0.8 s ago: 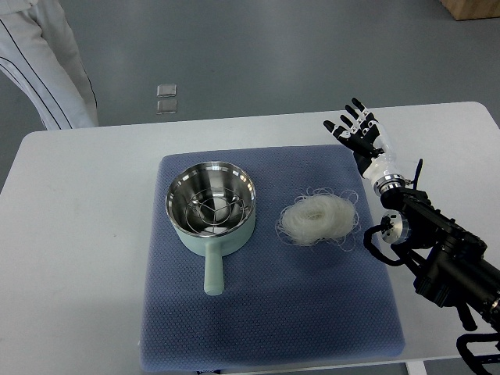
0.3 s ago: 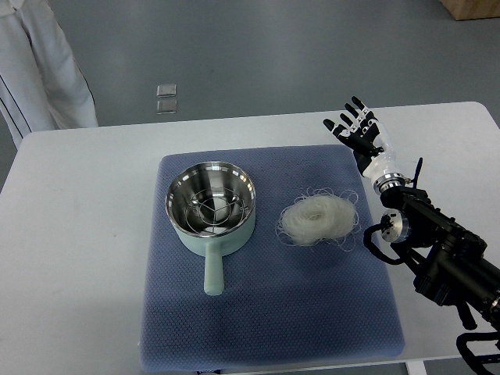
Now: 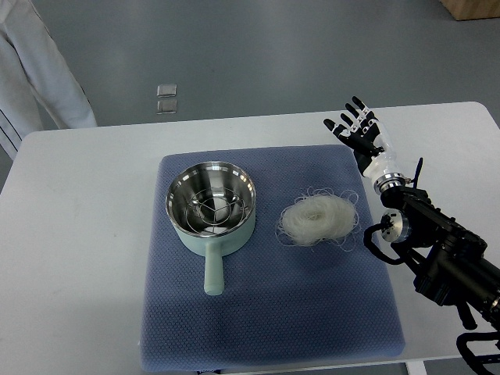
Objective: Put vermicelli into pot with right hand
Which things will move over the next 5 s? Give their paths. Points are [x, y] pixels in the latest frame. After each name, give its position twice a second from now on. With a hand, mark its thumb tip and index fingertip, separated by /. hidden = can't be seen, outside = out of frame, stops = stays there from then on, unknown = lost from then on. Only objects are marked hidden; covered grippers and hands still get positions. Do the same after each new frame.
white vermicelli bundle: [318, 219] [318, 219] [318, 219] [318, 219] [318, 219] [318, 219] [318, 219] [317, 219] [316, 217] [302, 158] [229, 137]
right five-fingered robot hand: [326, 122]/[354, 98] [327, 120]/[356, 97] [327, 116]/[355, 87] [323, 116]/[343, 75] [317, 154]/[303, 100] [335, 218]/[279, 183] [335, 236]/[279, 207] [333, 239]/[283, 211] [321, 229]/[291, 207] [306, 168]/[280, 144] [235, 148]/[206, 121]

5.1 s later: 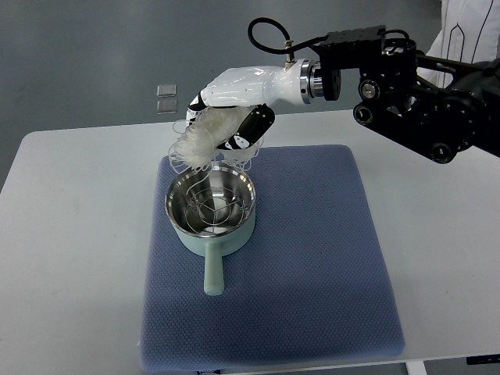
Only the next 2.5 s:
white vermicelli bundle: [213, 136] [212, 165] [211, 194] [212, 196] stops
right five-fingered robot hand: [219, 147]/[189, 120] [221, 170]/[187, 145] [223, 193]/[185, 171] [260, 153]/[244, 129] [299, 113]/[303, 86] [337, 72]/[363, 43]

